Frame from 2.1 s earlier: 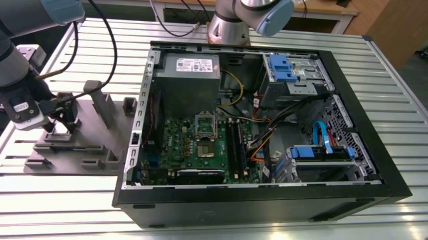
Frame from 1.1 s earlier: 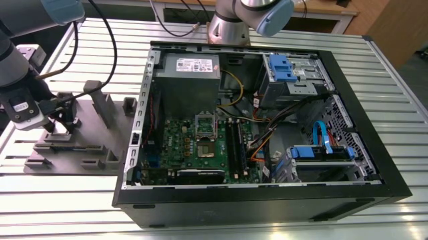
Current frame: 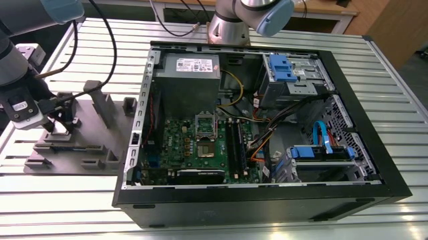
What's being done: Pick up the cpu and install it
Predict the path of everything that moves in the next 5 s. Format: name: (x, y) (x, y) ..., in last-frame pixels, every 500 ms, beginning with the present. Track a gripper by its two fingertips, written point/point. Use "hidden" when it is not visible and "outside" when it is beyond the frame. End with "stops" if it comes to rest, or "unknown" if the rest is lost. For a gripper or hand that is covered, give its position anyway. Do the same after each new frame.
silver square CPU: (60, 128) (58, 126) (56, 124) (53, 121) (52, 120) (52, 120) (52, 119) (51, 119) (50, 118) stops
gripper: (74, 134)/(57, 135) (72, 132)/(56, 133) (71, 130)/(54, 131) (68, 128)/(51, 129) (68, 127)/(50, 128) (68, 127)/(50, 128) (67, 126)/(50, 128) (66, 125)/(49, 126) stops

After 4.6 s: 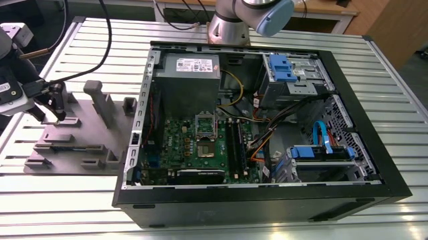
silver square CPU: (49, 117) (48, 115) (47, 114) (45, 112) (44, 110) (42, 107) (40, 106) (40, 105) (39, 104) (37, 102) (34, 99)
gripper: (65, 124)/(47, 125) (64, 123)/(47, 124) (63, 121)/(45, 123) (61, 119)/(43, 120) (59, 117)/(41, 118) (57, 114)/(38, 116) (57, 114)/(38, 115) (57, 114)/(38, 115) (55, 112)/(36, 114) (53, 110)/(34, 111) (51, 107)/(31, 108)

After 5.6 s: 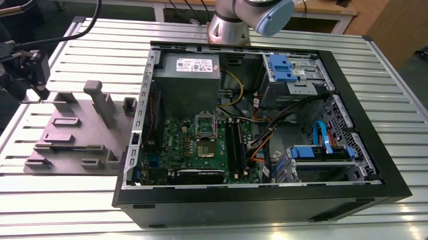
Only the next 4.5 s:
silver square CPU: (31, 96) (29, 94) (28, 92) (26, 90) (25, 89) (24, 88) (23, 87) stops
gripper: (48, 103)/(28, 104) (45, 100)/(25, 101) (43, 98)/(22, 99) (42, 96)/(21, 98) (42, 96)/(21, 97) (41, 95)/(20, 96) (40, 94)/(19, 96) stops

